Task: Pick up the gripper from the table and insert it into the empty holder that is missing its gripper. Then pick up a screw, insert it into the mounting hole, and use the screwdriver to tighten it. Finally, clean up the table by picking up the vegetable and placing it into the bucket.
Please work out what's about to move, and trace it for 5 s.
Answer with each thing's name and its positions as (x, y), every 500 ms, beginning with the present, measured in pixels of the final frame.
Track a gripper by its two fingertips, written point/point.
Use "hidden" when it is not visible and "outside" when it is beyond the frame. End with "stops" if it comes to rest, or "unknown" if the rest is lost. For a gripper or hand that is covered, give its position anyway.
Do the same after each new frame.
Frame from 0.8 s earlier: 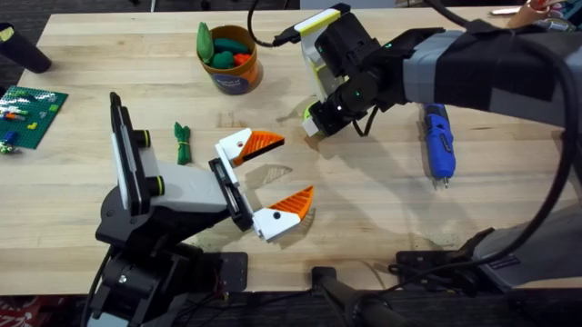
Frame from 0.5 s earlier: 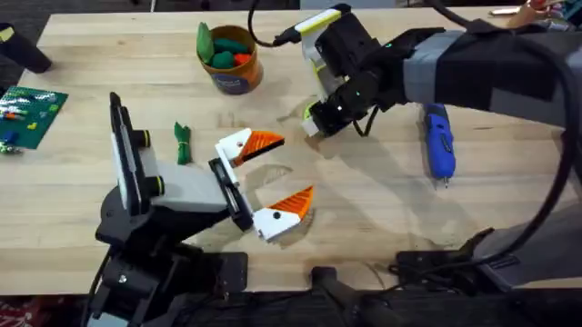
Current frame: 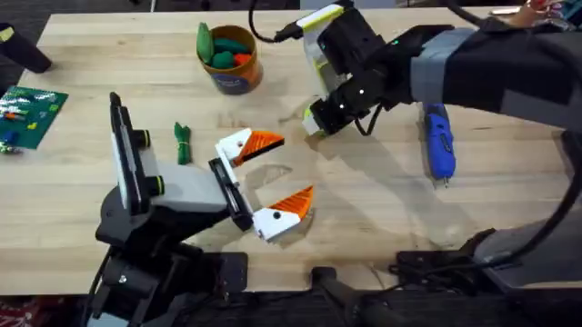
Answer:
robot's right gripper: (314, 124)/(320, 121) (305, 124)/(311, 119) (310, 120)/(316, 115) (311, 125)/(317, 120) (311, 124)/(316, 120) (314, 121)/(314, 121) (323, 106)/(323, 106) (312, 80)/(312, 80) (254, 116)/(254, 116) (243, 135)/(243, 135) (241, 139)/(241, 139)

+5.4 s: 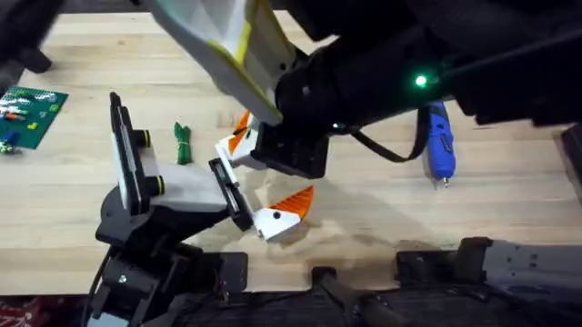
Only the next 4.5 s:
robot's right gripper: (238, 137)/(238, 137) (232, 127)/(232, 127) (241, 125)/(241, 125) (239, 134)/(239, 134) (237, 136)/(237, 136) (239, 135)/(239, 135) (239, 138)/(239, 138) (245, 142)/(245, 142) (239, 139)/(239, 139) (237, 137)/(237, 137)

